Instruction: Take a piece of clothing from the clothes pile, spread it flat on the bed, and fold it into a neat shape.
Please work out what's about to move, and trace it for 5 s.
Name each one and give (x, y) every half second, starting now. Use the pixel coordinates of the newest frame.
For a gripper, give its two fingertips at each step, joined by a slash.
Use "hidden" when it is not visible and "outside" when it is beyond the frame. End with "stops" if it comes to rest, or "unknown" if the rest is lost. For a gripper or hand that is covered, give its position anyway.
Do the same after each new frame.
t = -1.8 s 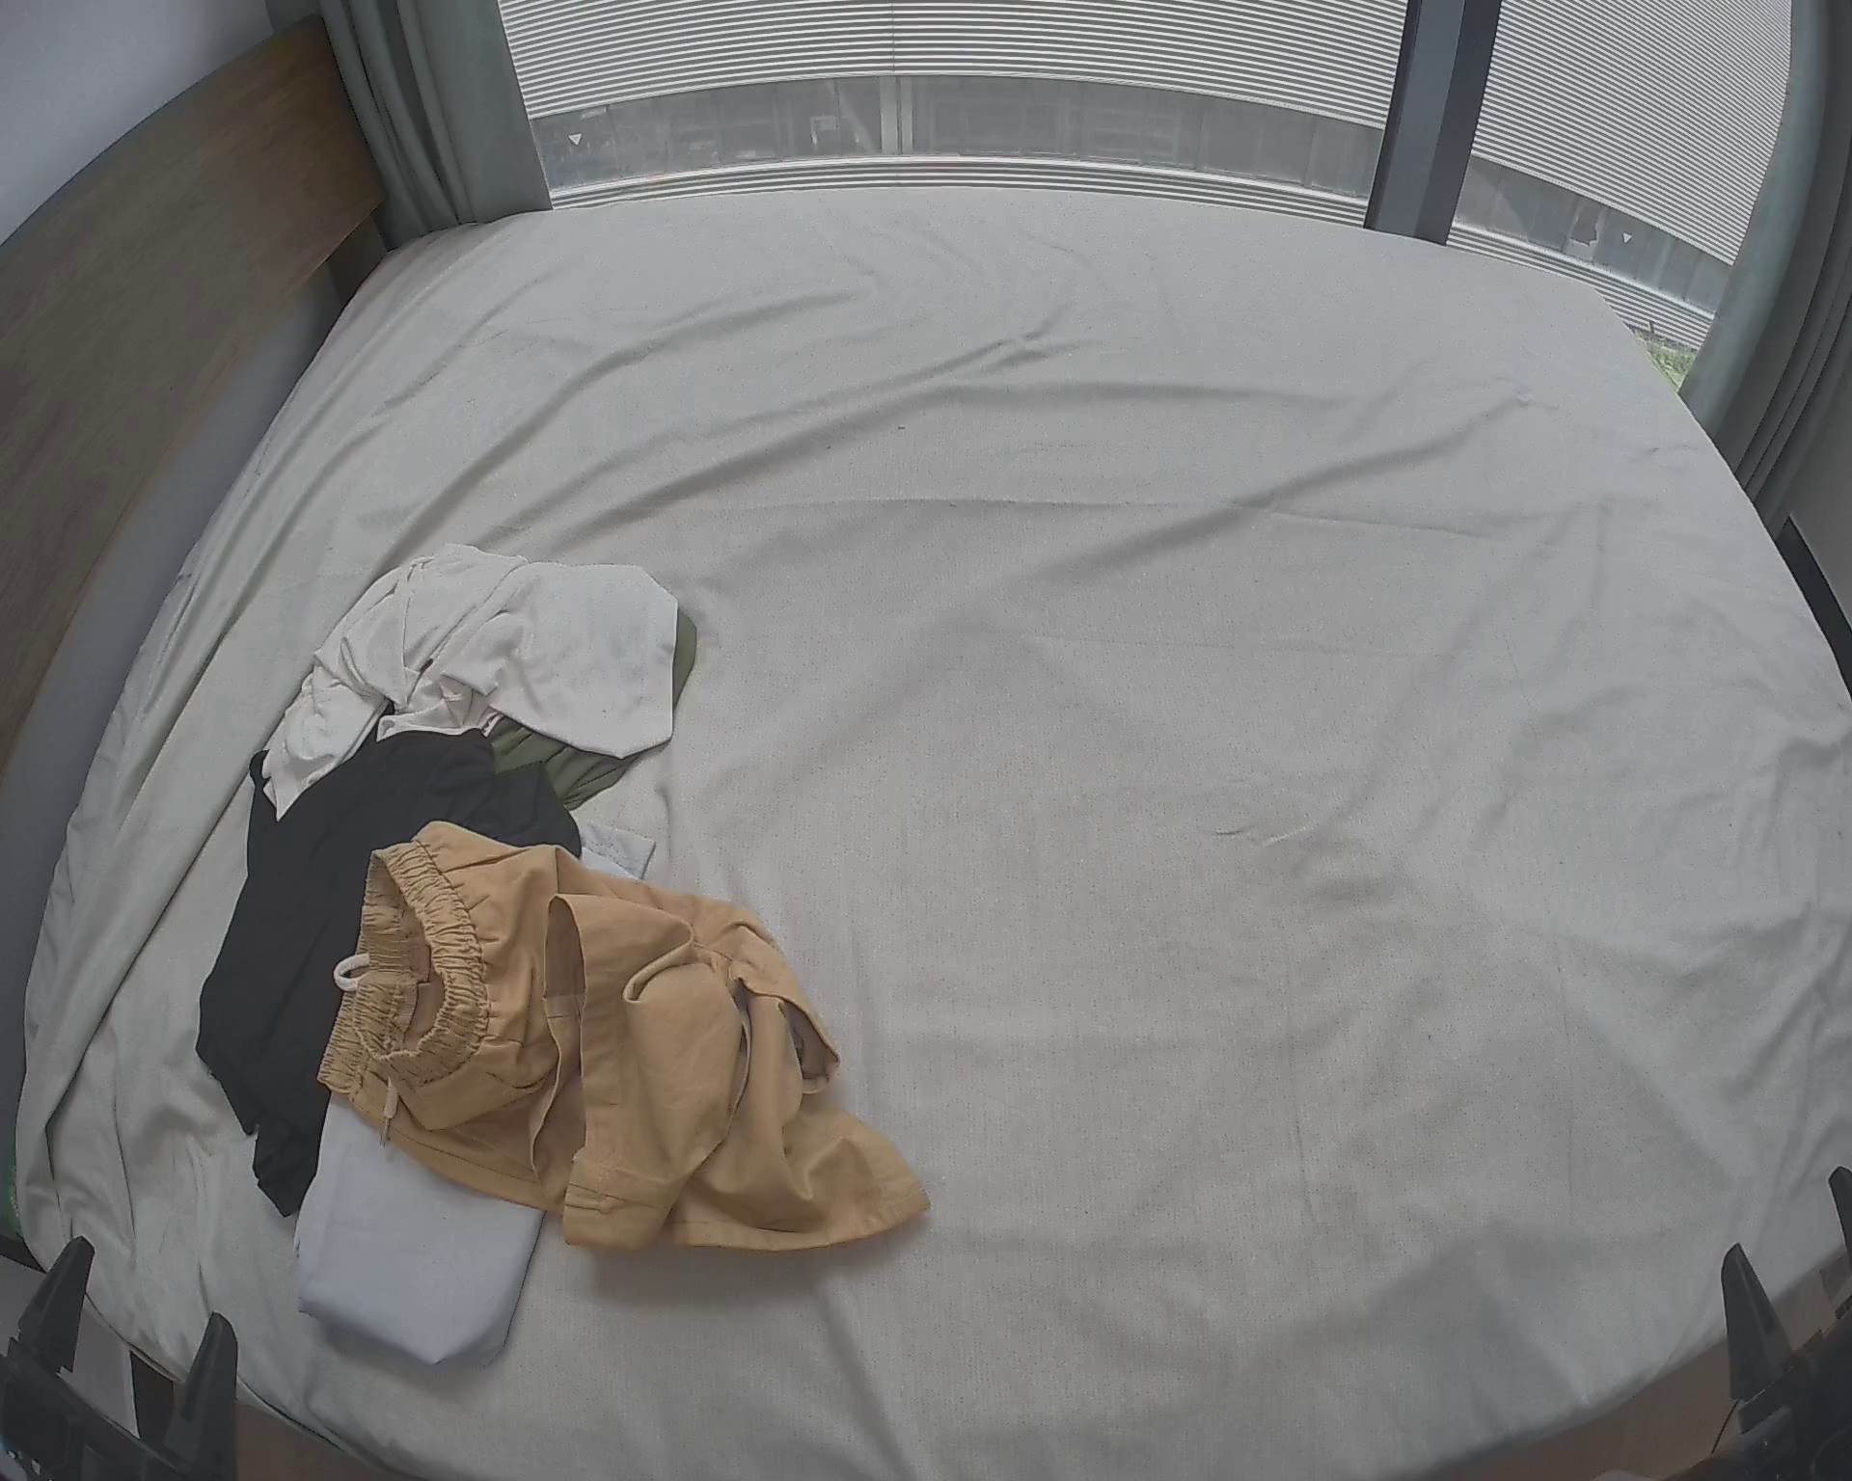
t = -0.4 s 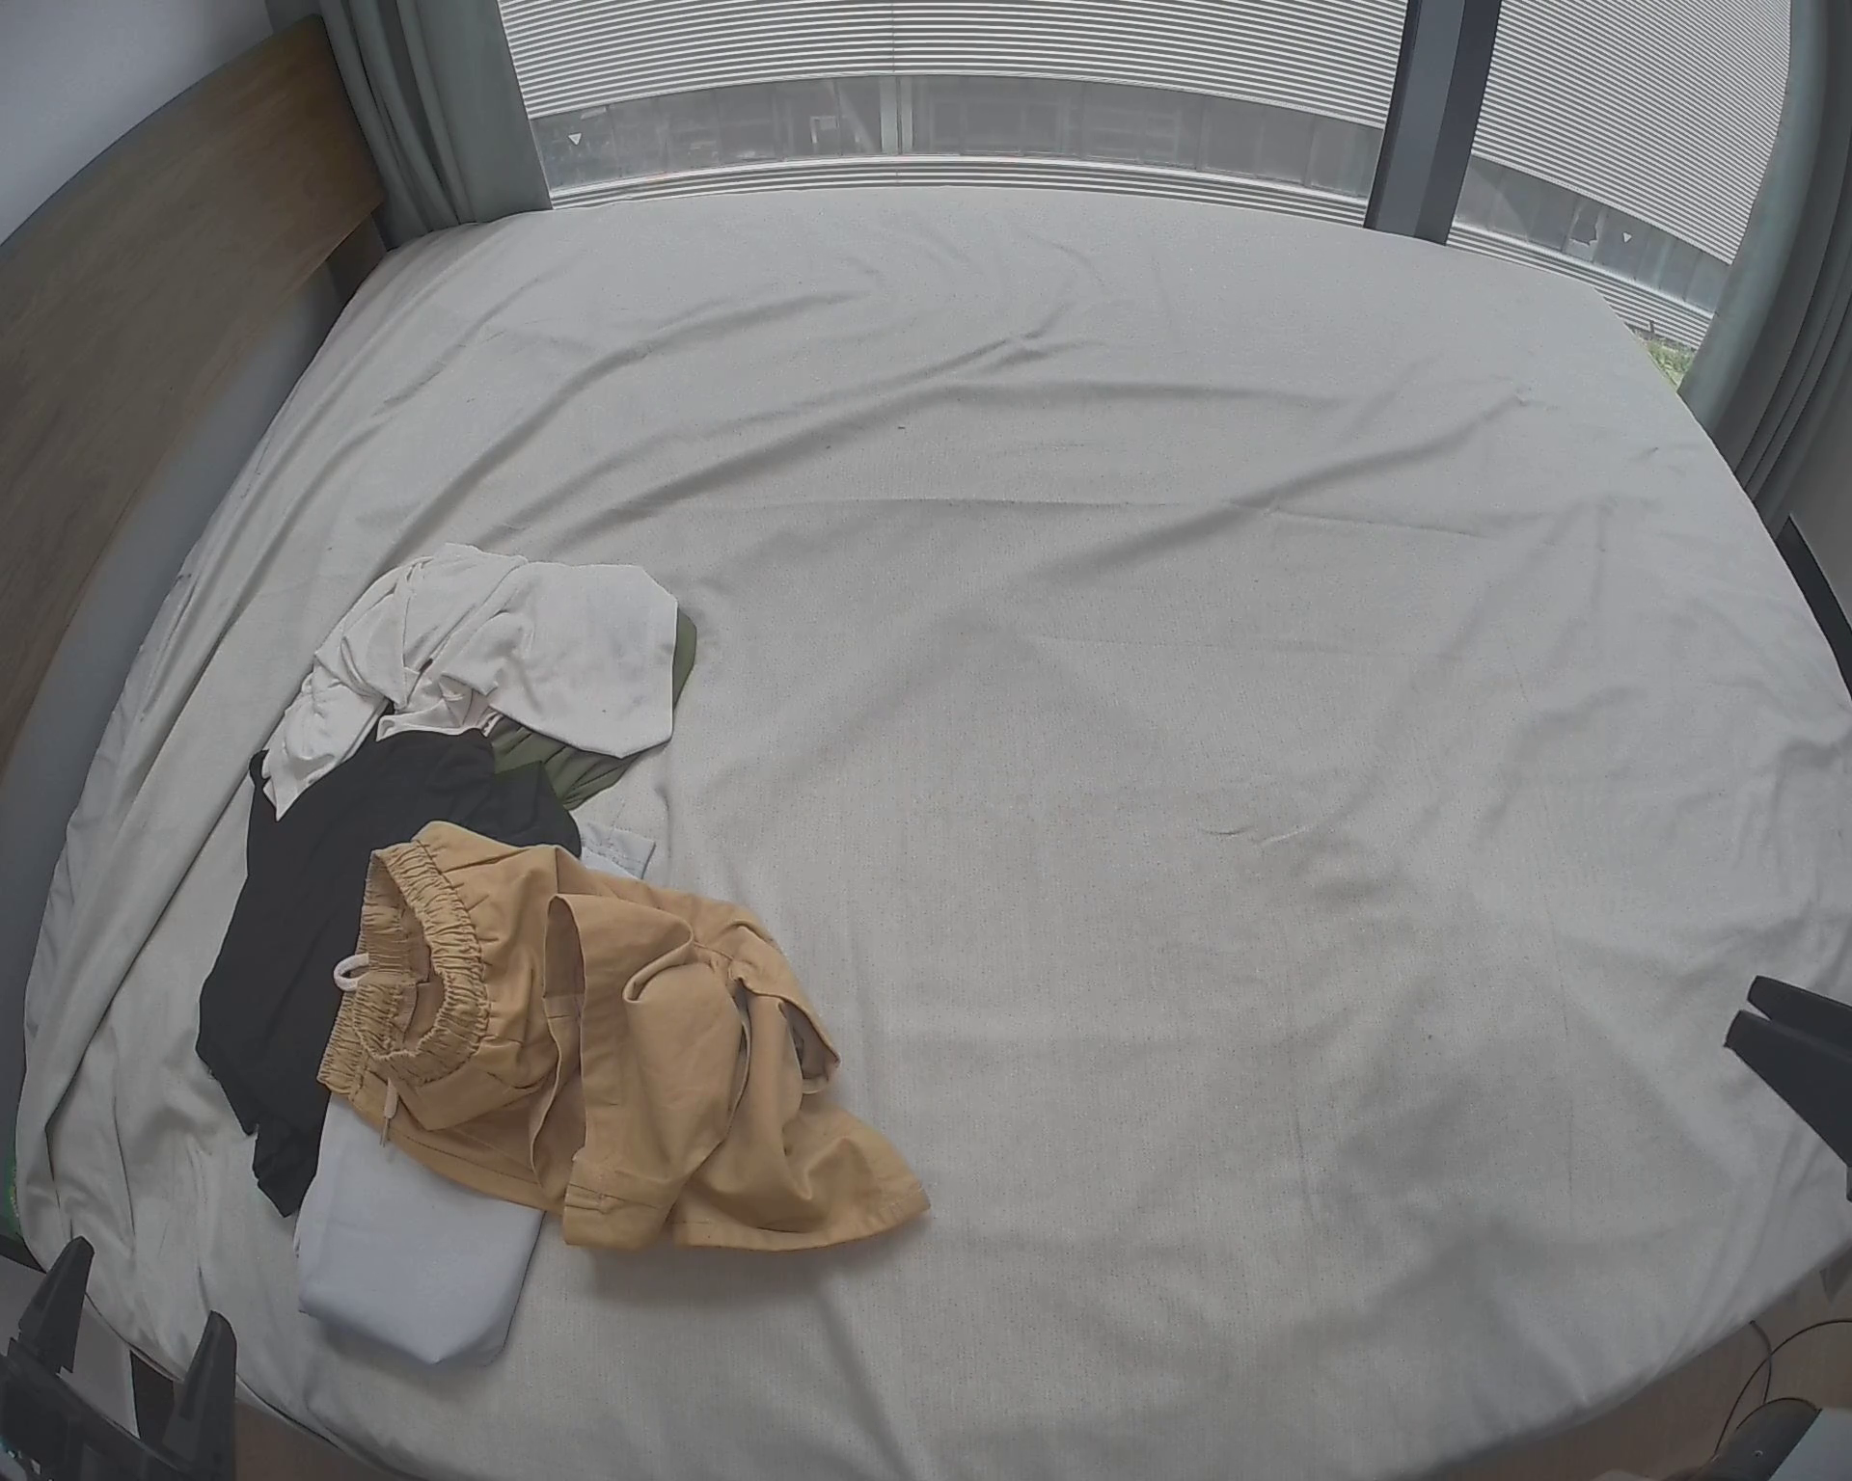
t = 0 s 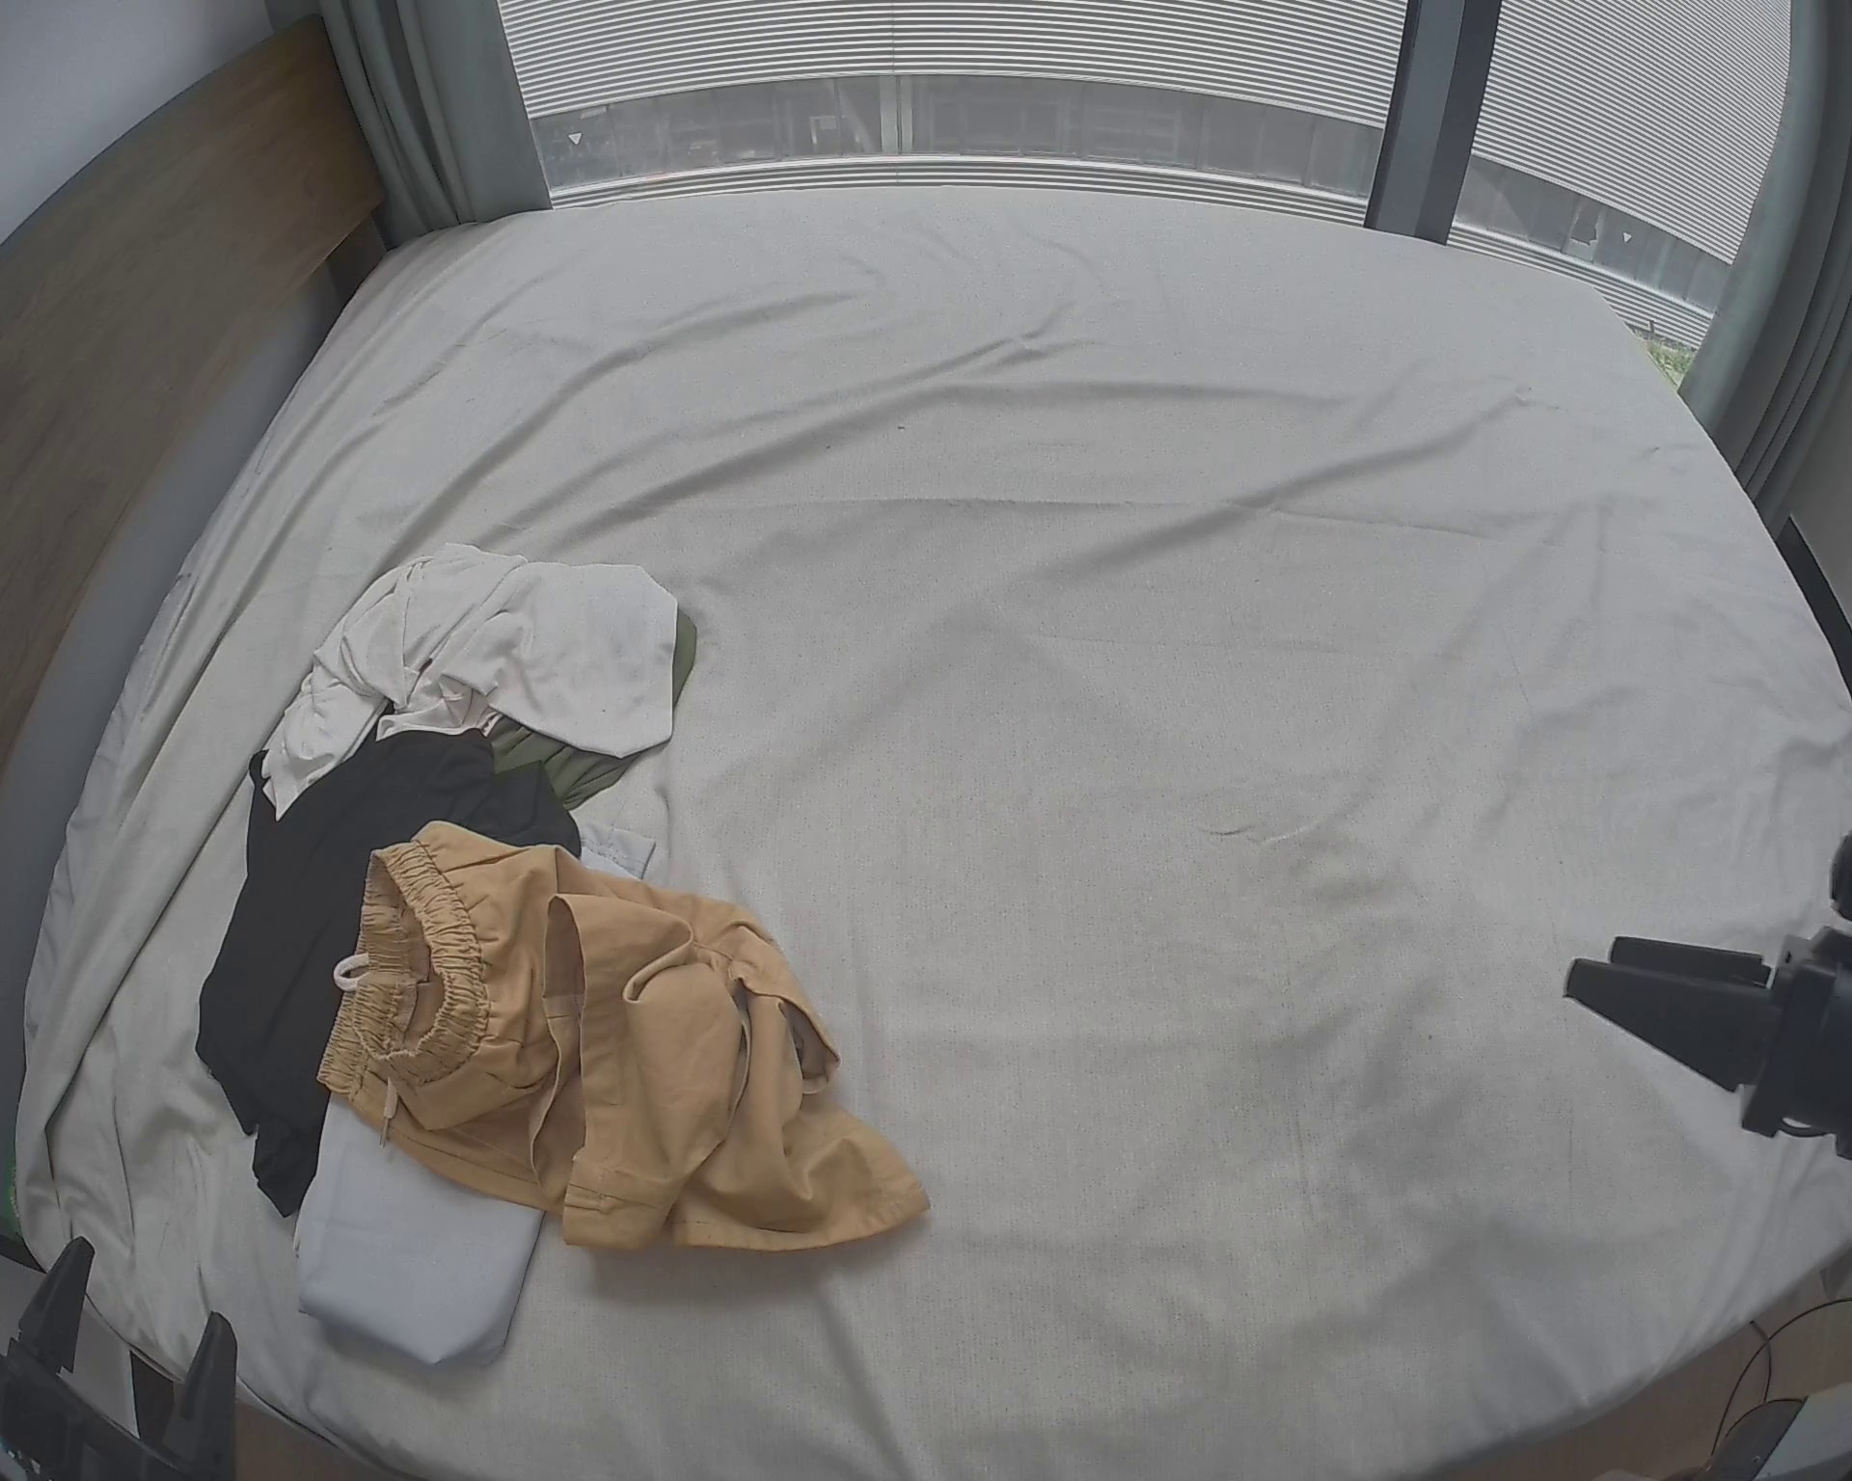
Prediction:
tan drawstring shorts: (602, 1056) (602, 1056) (602, 1056) (602, 1056) (602, 1056) (602, 1056) (602, 1056) (608, 1056) (631, 1060) (674, 1070) (747, 1082)
robot's right gripper: (1558, 959)/(1604, 935) (1254, 1032)/(1354, 996) (1057, 1089)/(1183, 1048) (921, 1112)/(1059, 1072) (820, 1175)/(958, 1140) (779, 1166)/(914, 1141) (784, 1162)/(865, 1151) (849, 1152)/(857, 1151) (907, 1131)/(915, 1131) (984, 1121)/(992, 1121) (1079, 1101)/(1086, 1101)

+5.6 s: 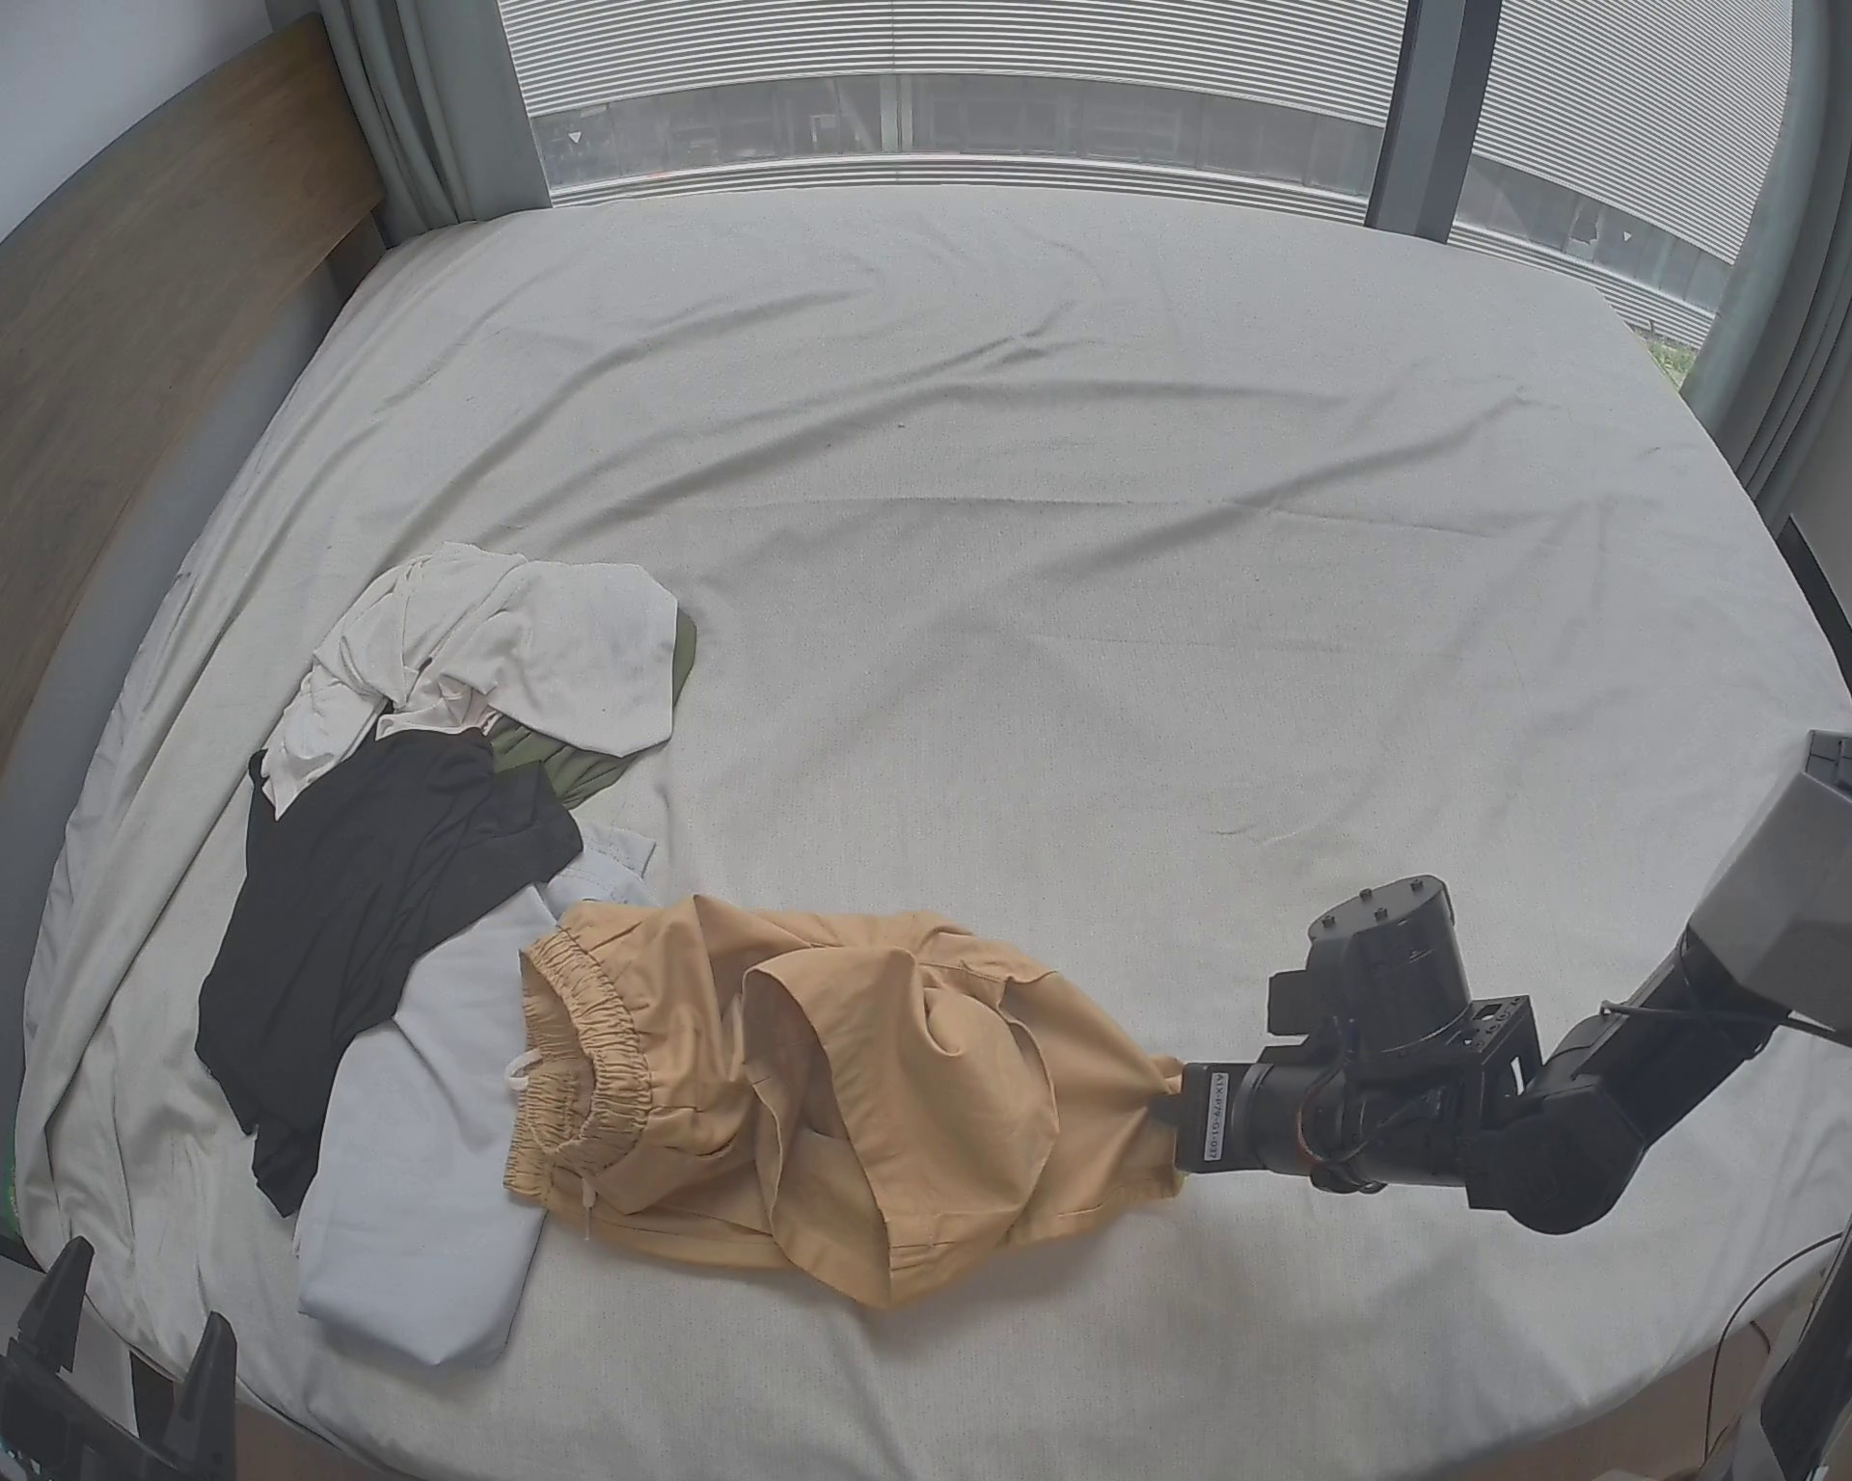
tan drawstring shorts: (833, 1096) (937, 1108) (995, 1114) (1019, 1117) (1035, 1119) stops
robot's right gripper: (1167, 1092)/(1175, 1092) (1273, 1092)/(1280, 1092) (1328, 1097)/(1335, 1097) (1348, 1105)/(1354, 1104) (1362, 1108)/(1368, 1108) (1347, 1055)/(1460, 1054) (1321, 1011)/(1432, 982) (1164, 1131)/(1272, 1060) (983, 1163)/(1109, 1098) (906, 1147)/(1039, 1095) (930, 1099)/(1060, 1057)

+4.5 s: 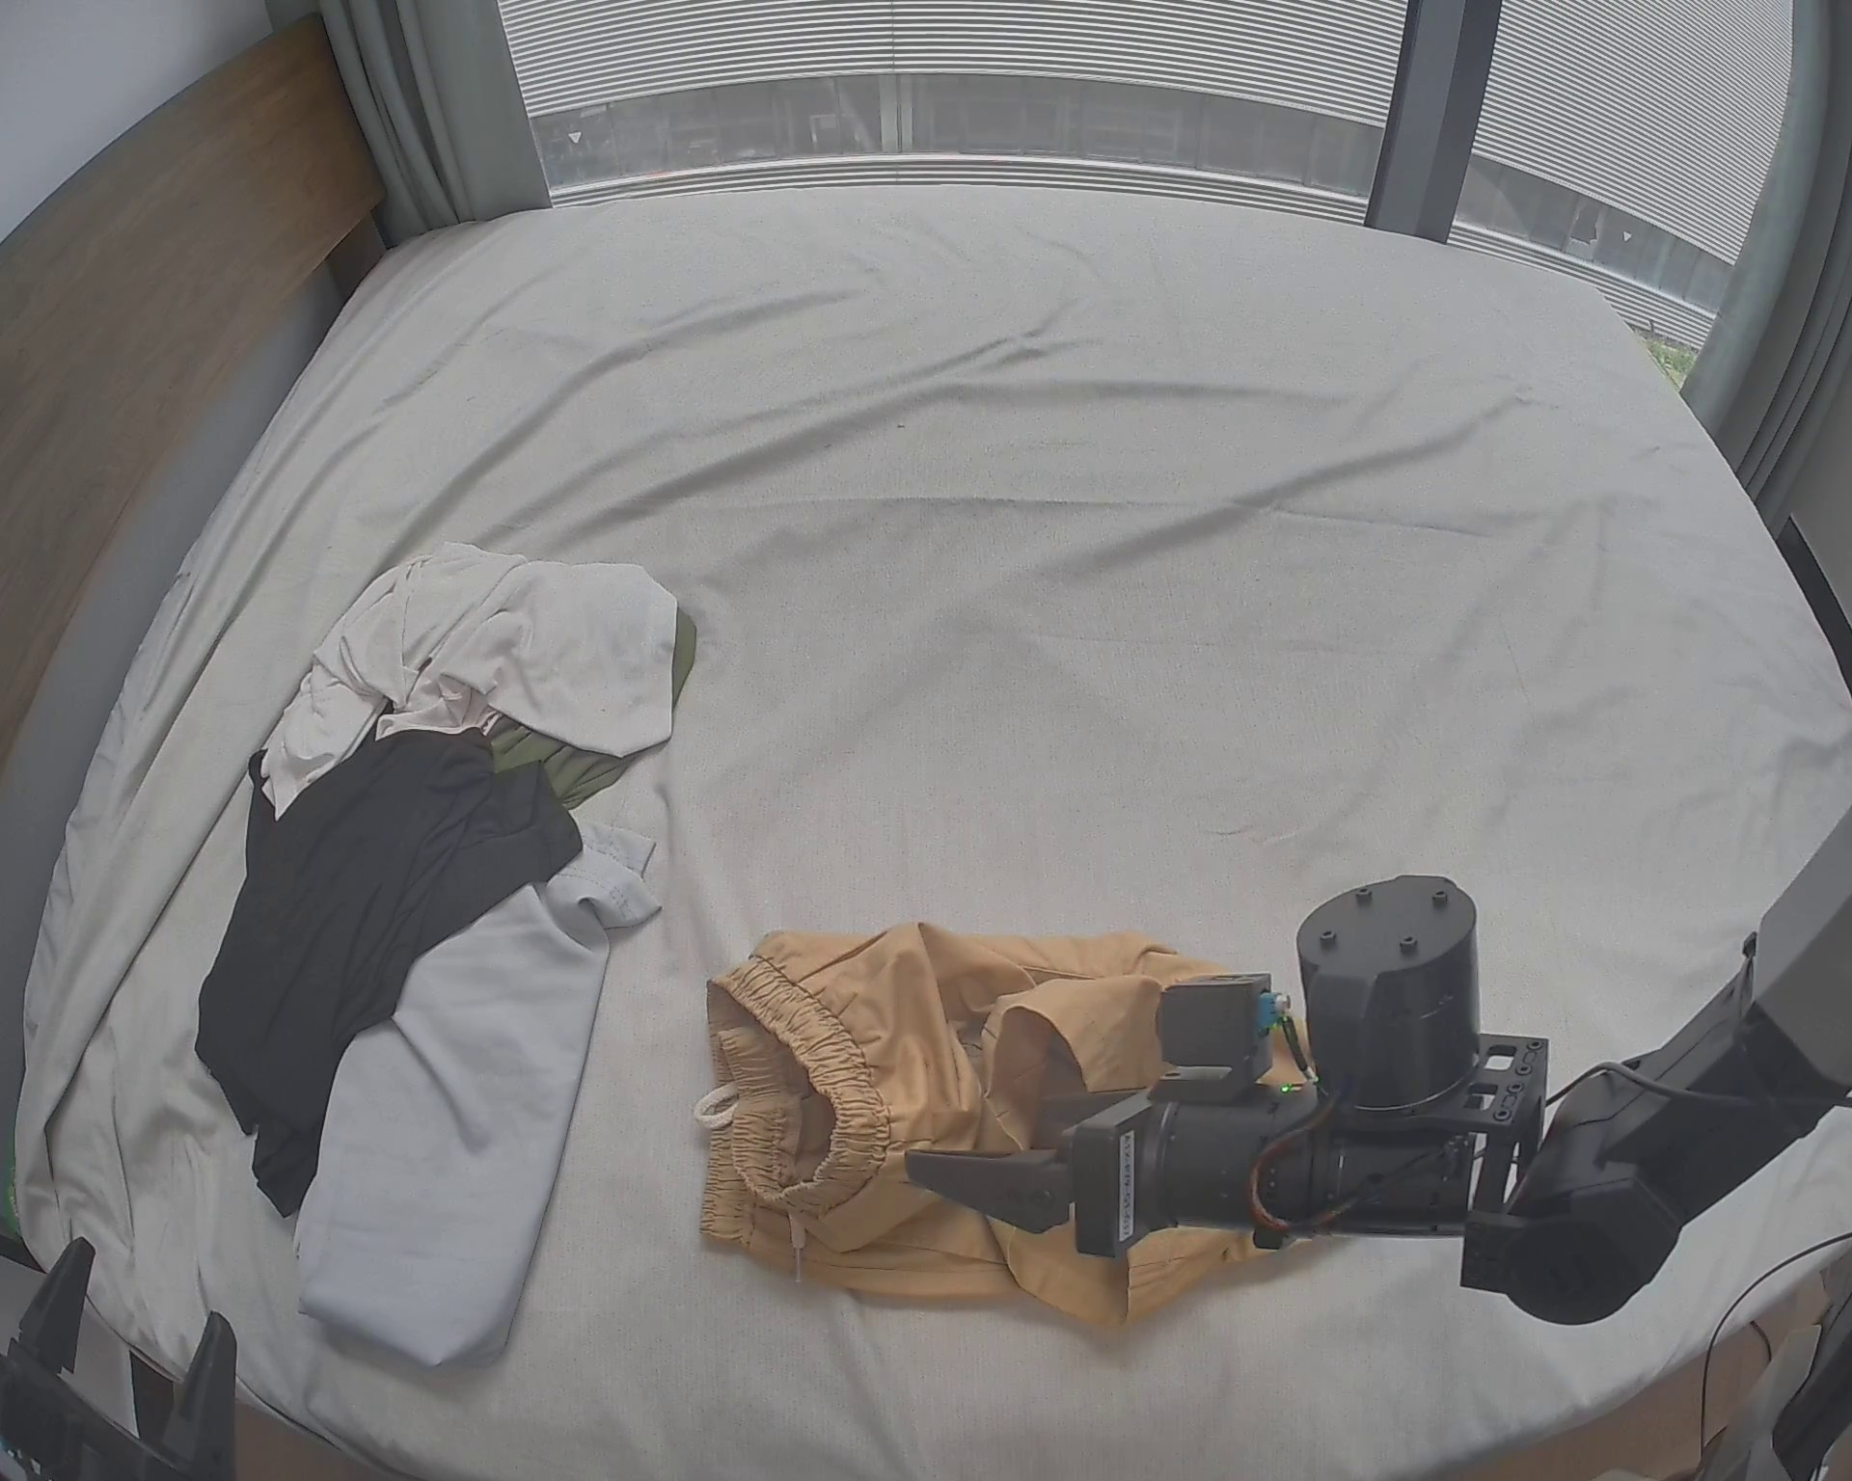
robot's right gripper: (906, 1147)/(1039, 1095) (930, 1099)/(1060, 1057) (968, 1082)/(1095, 1045) (1056, 1057)/(1066, 1055) (1117, 1066)/(1123, 1064) (1216, 1029)/(1222, 1028) (1071, 1131)/(1190, 1089) (965, 1125)/(1095, 1091) (1008, 1114)/(1032, 1108) (1059, 1085)/(1065, 1083) (1177, 1026)/(1181, 1026)

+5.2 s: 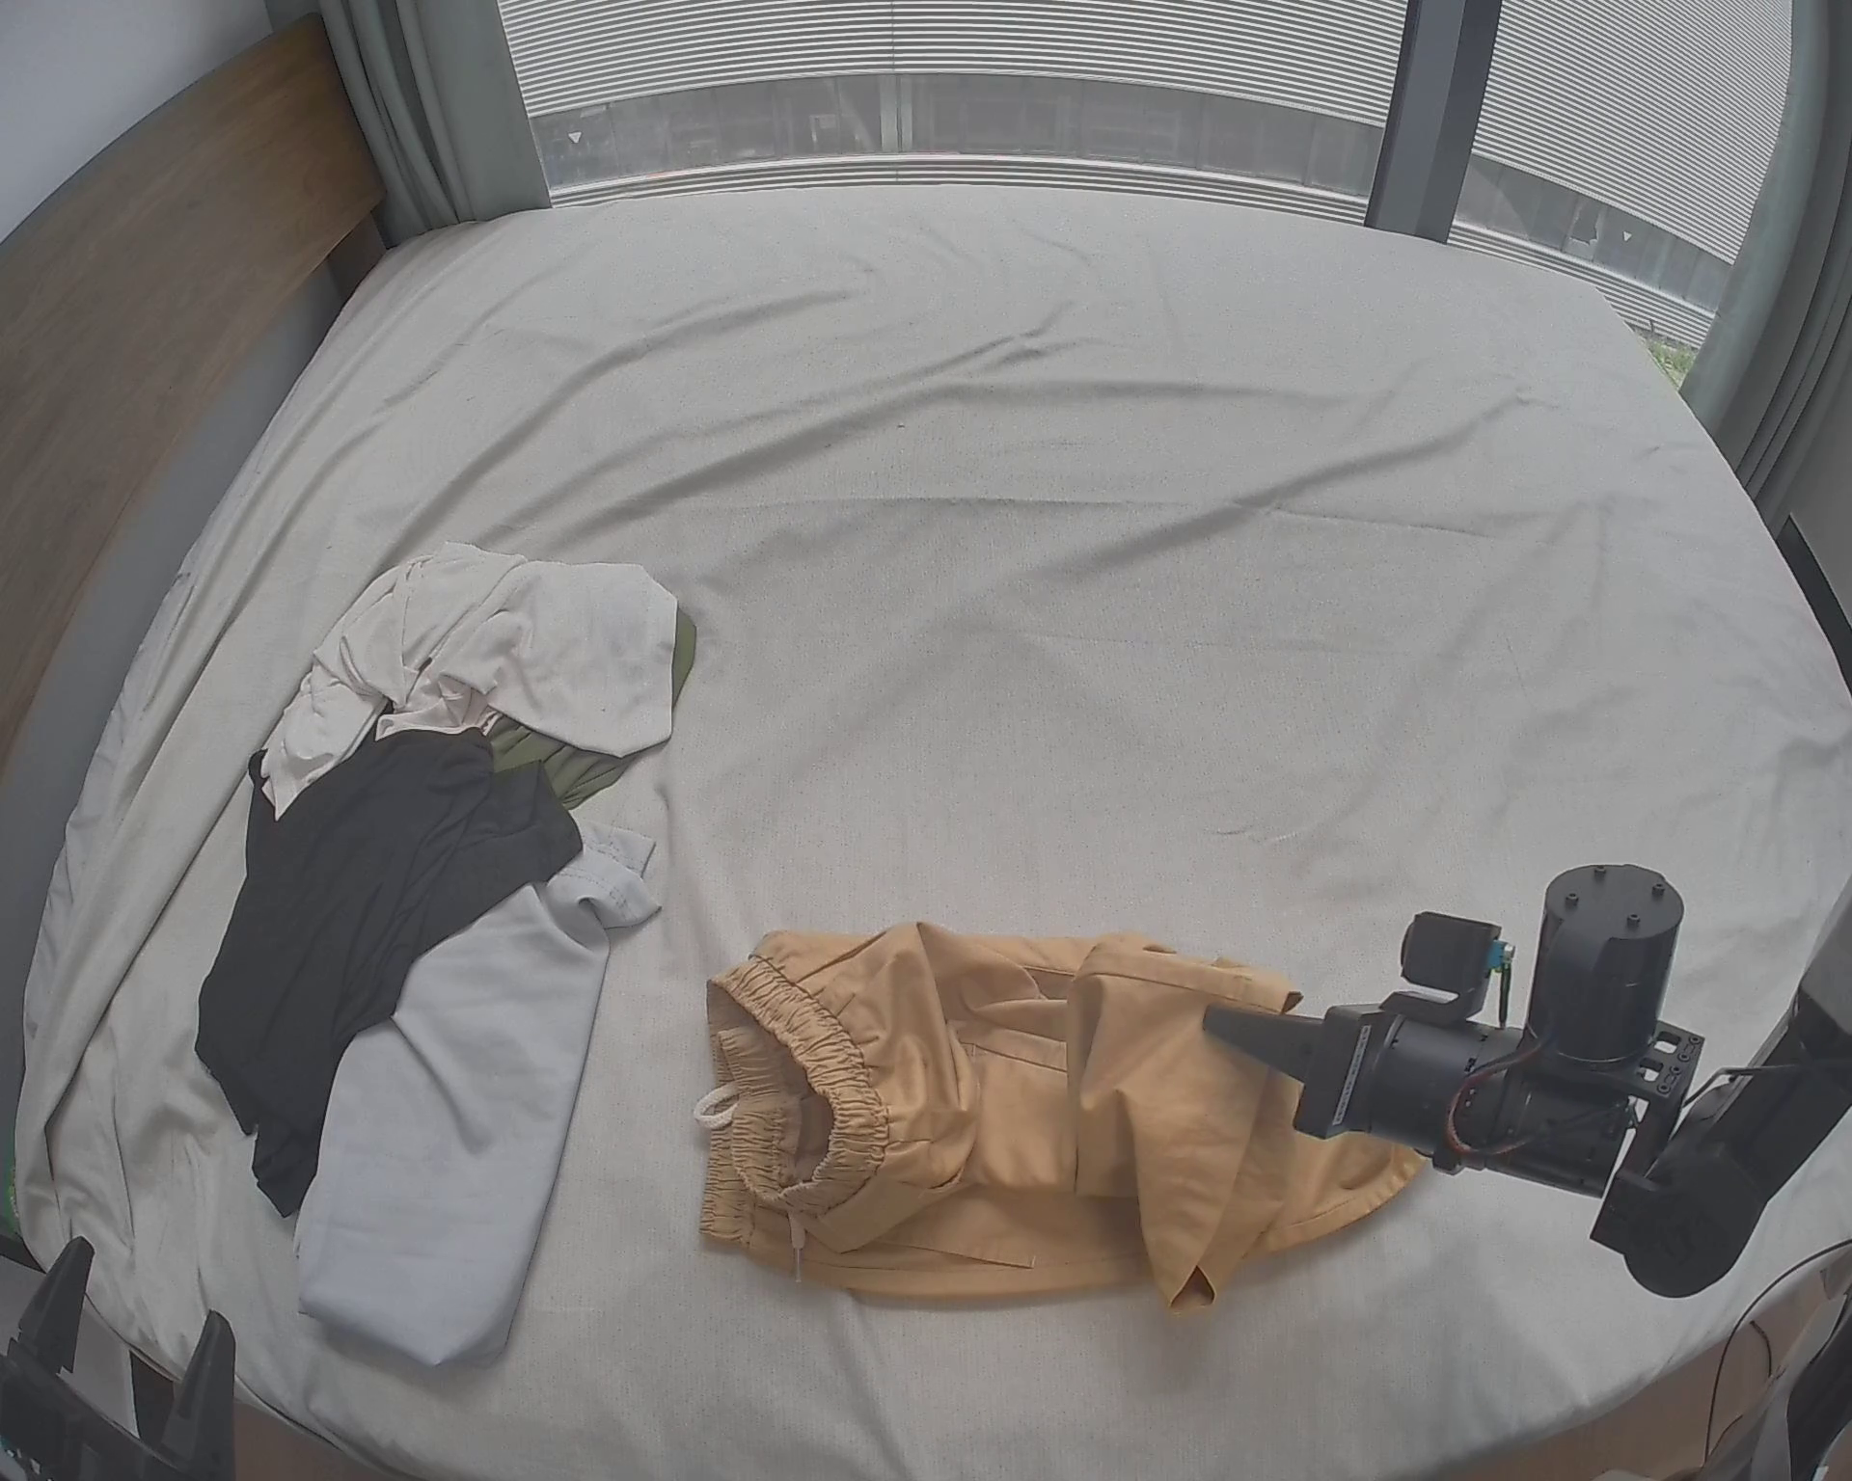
robot's left gripper: (87, 1240)/(214, 1314) (87, 1240)/(214, 1315) (87, 1240)/(214, 1314) (87, 1240)/(214, 1314) (87, 1240)/(214, 1314) (87, 1240)/(214, 1314) (68, 1217)/(199, 1307) outside/(15, 1001) (386, 886)/(454, 967) (513, 1014)/(613, 1076) (601, 1040)/(710, 1093)
robot's right gripper: (1217, 1004)/(1221, 1004) (1266, 959)/(1270, 960) (1261, 981)/(1264, 983) (1197, 944)/(1264, 969) (1139, 952)/(1211, 970) (1167, 961)/(1171, 962) (1200, 976)/(1204, 976) (1249, 930)/(1252, 930) (1300, 896)/(1303, 896) (1313, 904)/(1316, 904) (1325, 907)/(1328, 907)

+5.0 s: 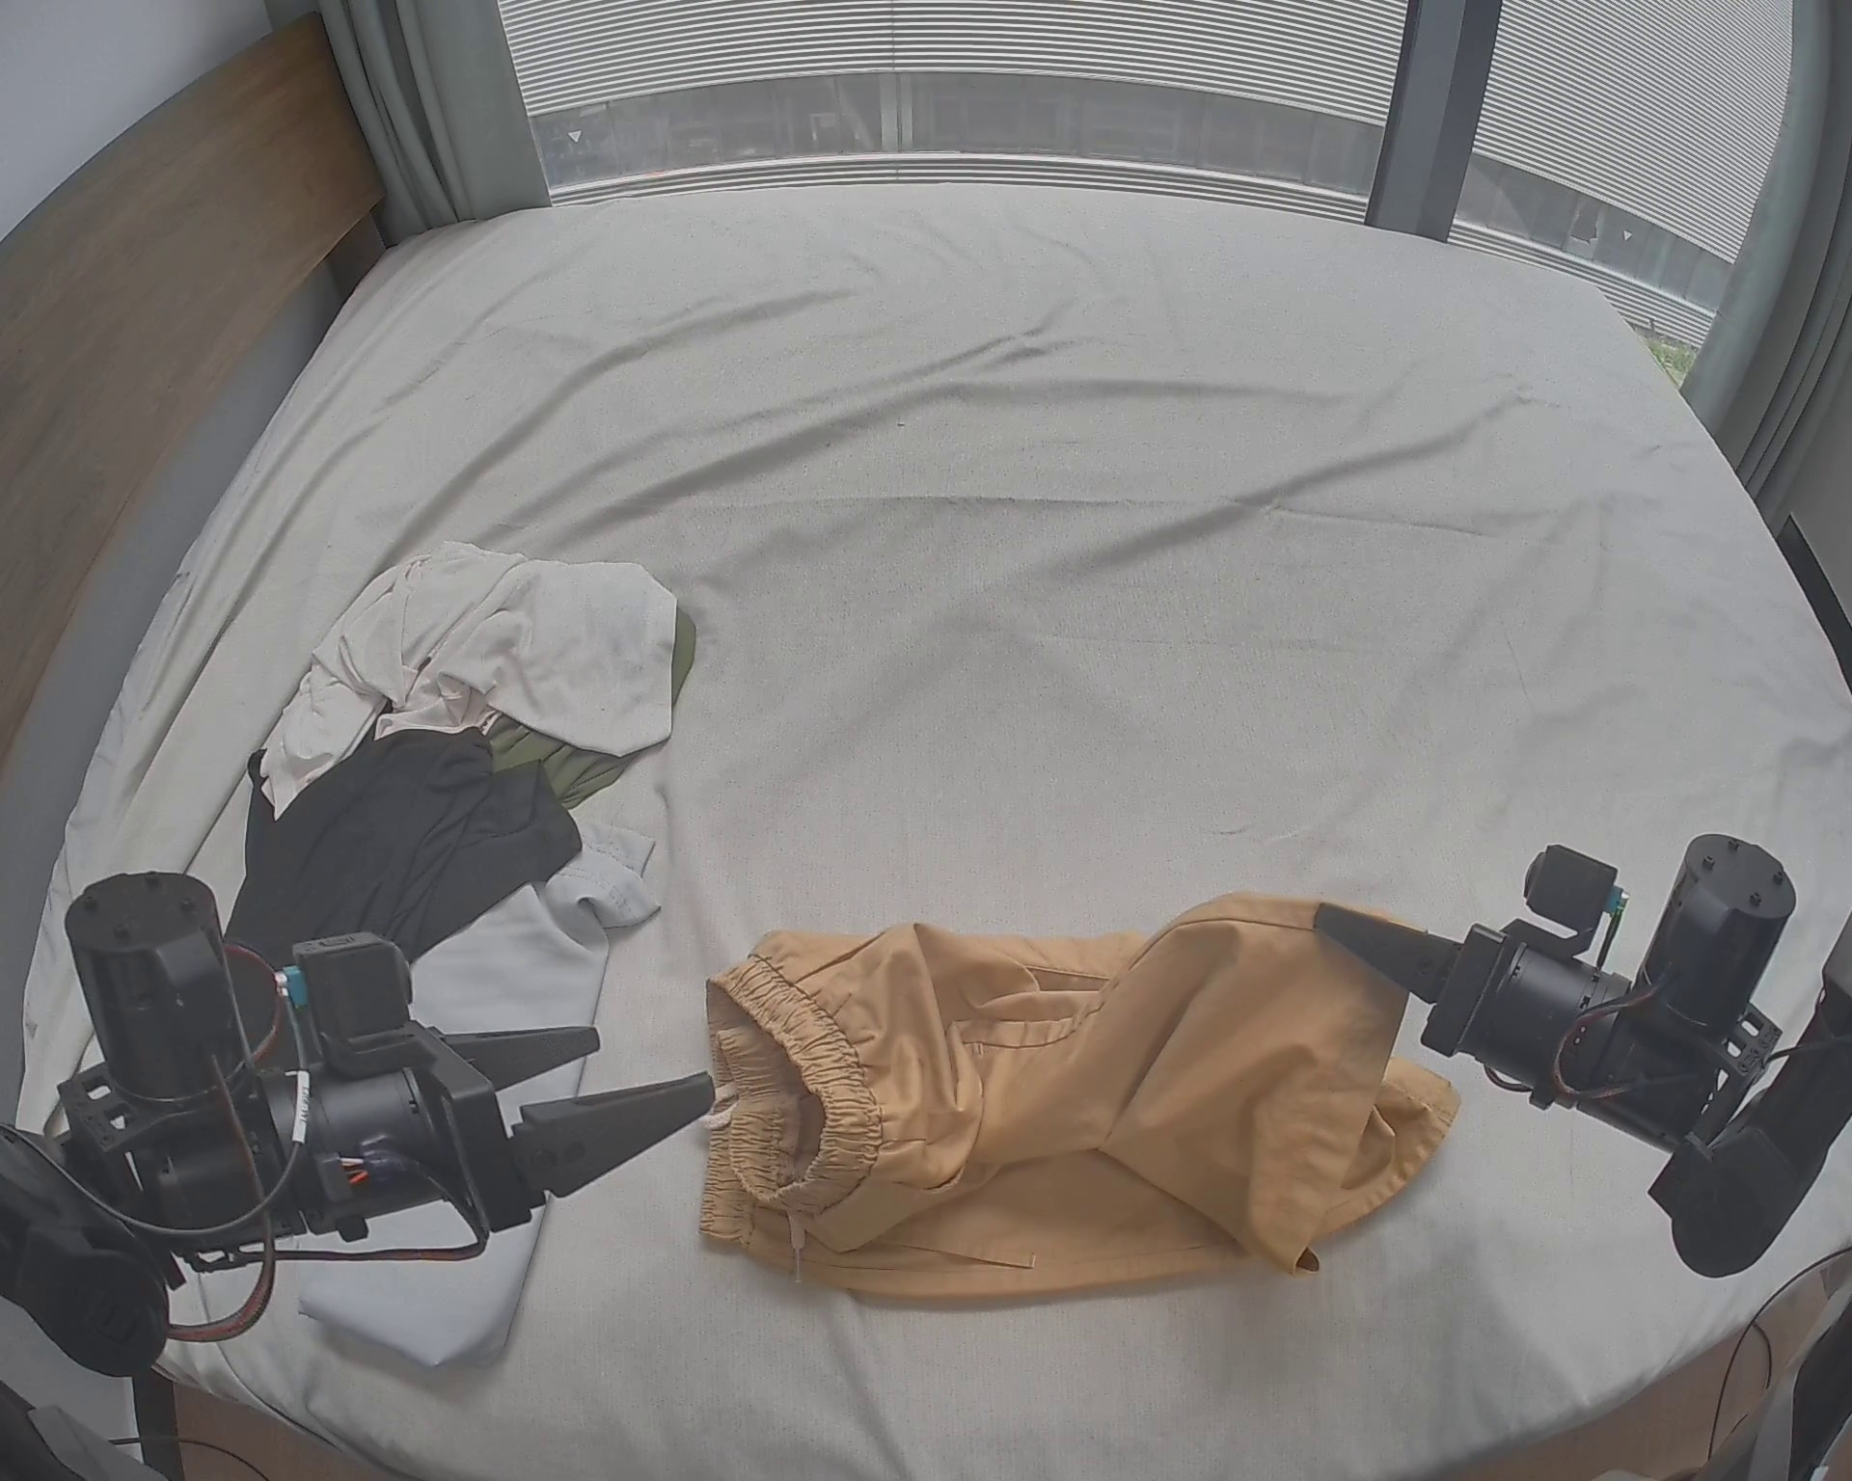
tan drawstring shorts: (1074, 1099) (1074, 1099) (1074, 1096) (1077, 1096) (1077, 1096) (1079, 1092) (1078, 1083) (1076, 1071) (1074, 1058) (1079, 1039) (1084, 1012)
robot's left gripper: (601, 1040)/(710, 1093) (685, 1101)/(797, 1161) (778, 1098)/(892, 1158) (828, 1126)/(946, 1179) (863, 1123)/(967, 1168) (913, 1129)/(919, 1131) (865, 997)/(871, 999) (776, 866)/(782, 867) (766, 857)/(772, 858) (735, 833)/(741, 833) (717, 786)/(722, 786)
robot's right gripper: (1325, 907)/(1328, 907) (1324, 910)/(1327, 911) (1337, 897)/(1340, 898) (1345, 890)/(1348, 890) (1345, 889)/(1348, 890) (1349, 880)/(1352, 881) (1346, 879)/(1349, 880) (1357, 864)/(1359, 864) (1396, 809)/(1398, 810) (1426, 768)/(1427, 770) (1471, 724)/(1472, 726)

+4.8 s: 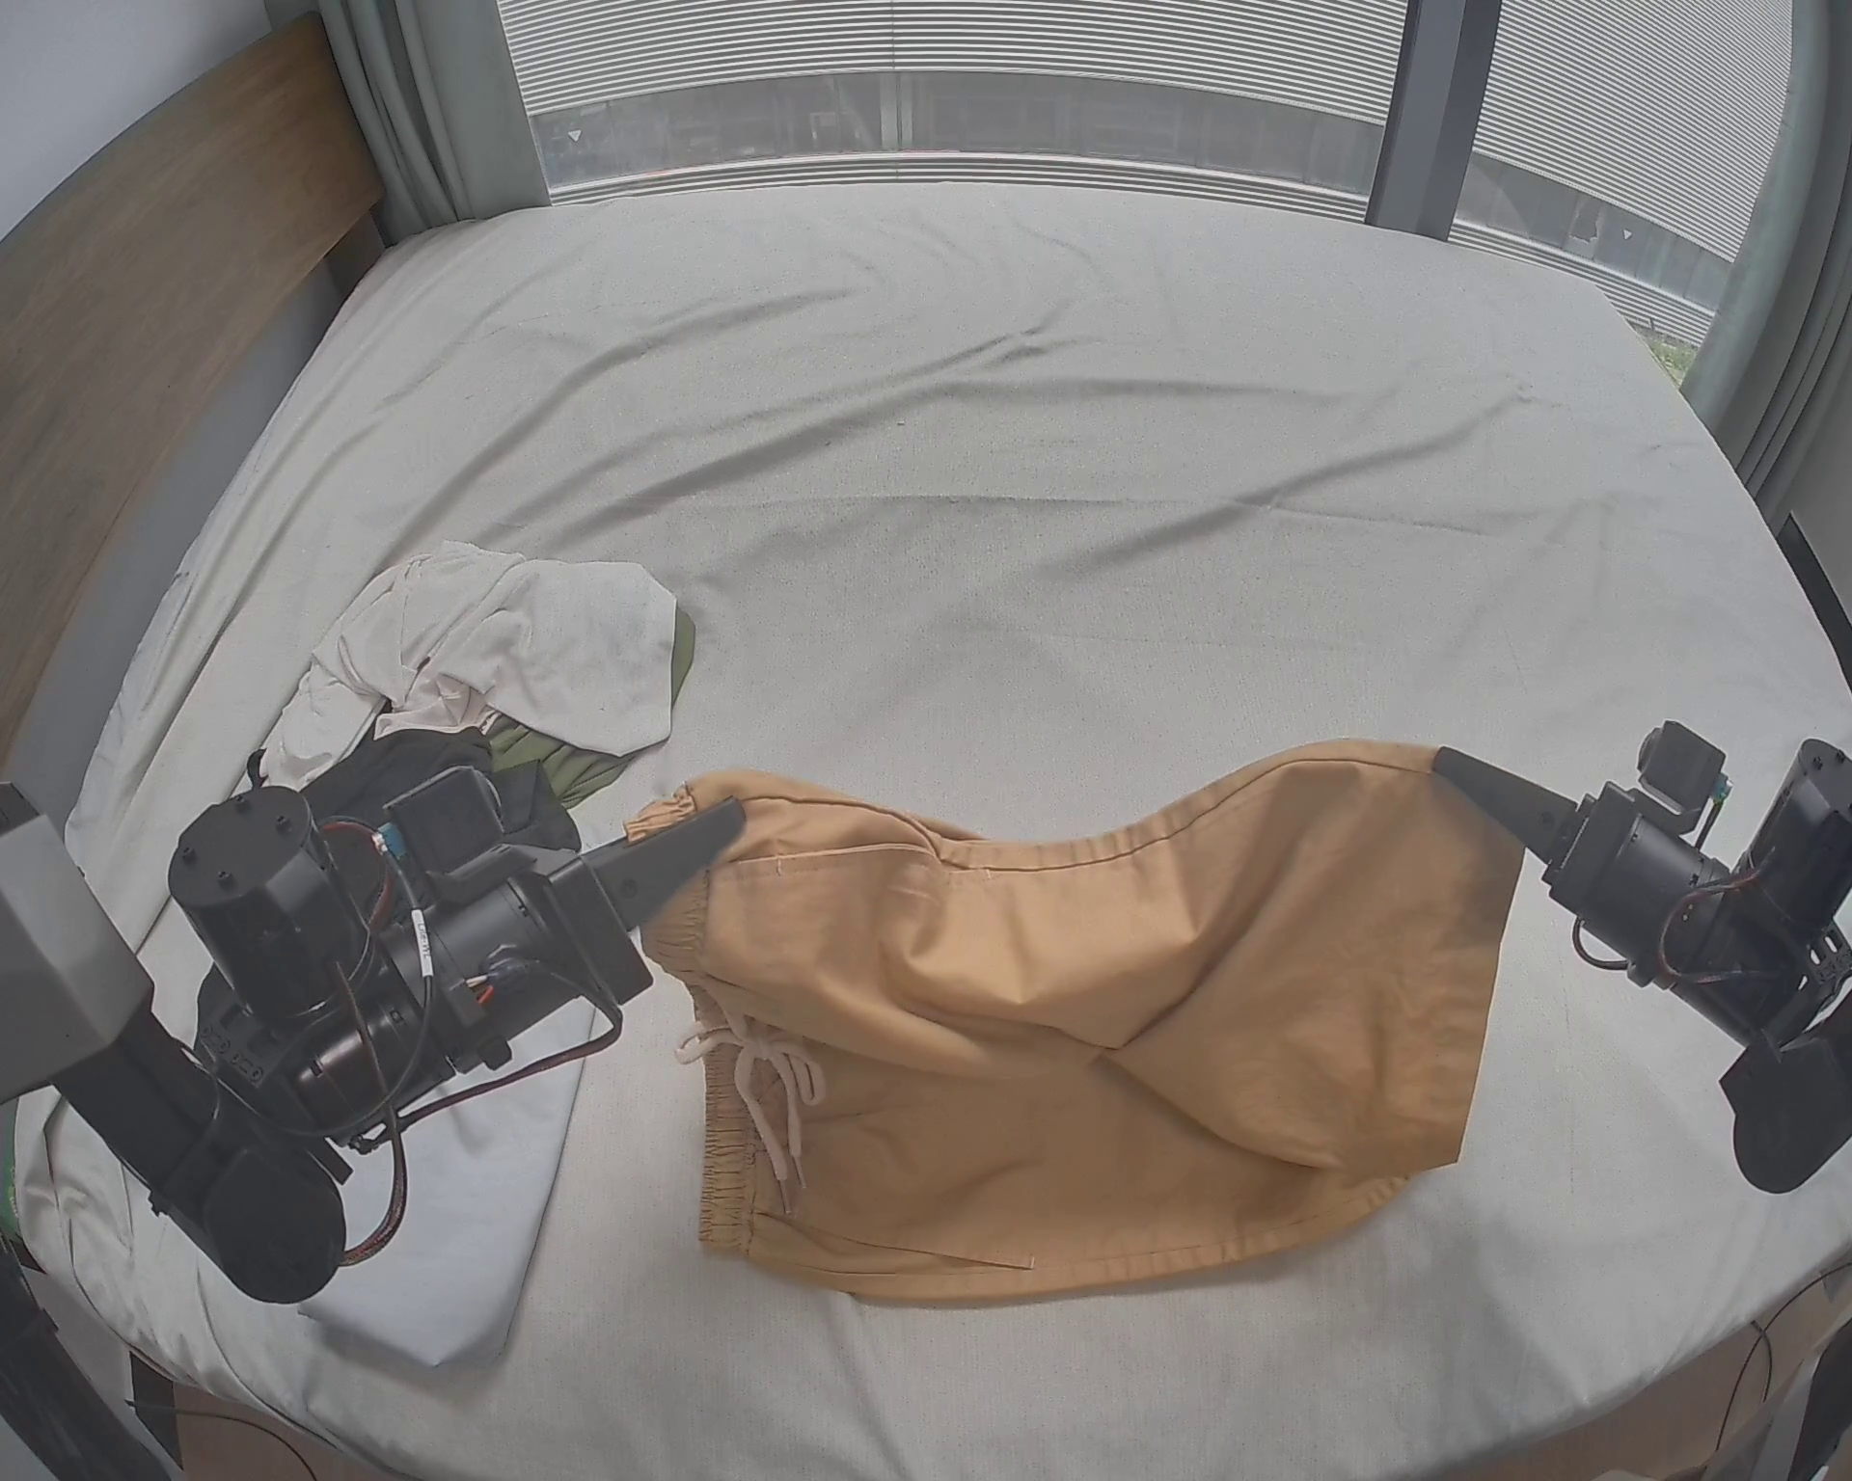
tan drawstring shorts: (1082, 1027) (1086, 989) (1085, 943) (1074, 905) (1075, 891) (1076, 876) (1070, 860) (1056, 884) (1053, 868) stops
robot's left gripper: (725, 805)/(730, 805) (685, 738)/(690, 737) (651, 690)/(655, 688) (624, 658)/(629, 656) (623, 651)/(626, 649) (617, 640)/(621, 638) (604, 622)/(608, 620) (595, 623)/(599, 621) (572, 594)/(576, 592) (590, 594)/(594, 592) (637, 597)/(641, 595)
robot's right gripper: (1449, 747)/(1450, 749) (1507, 686)/(1508, 688) (1542, 658)/(1542, 660) (1559, 638)/(1559, 640) (1584, 615)/(1584, 617) (1596, 598)/(1595, 600) (1623, 574)/(1622, 577) (1593, 609)/(1593, 612) (1620, 578)/(1620, 580) (1598, 575)/(1597, 578) (1548, 546)/(1548, 549)

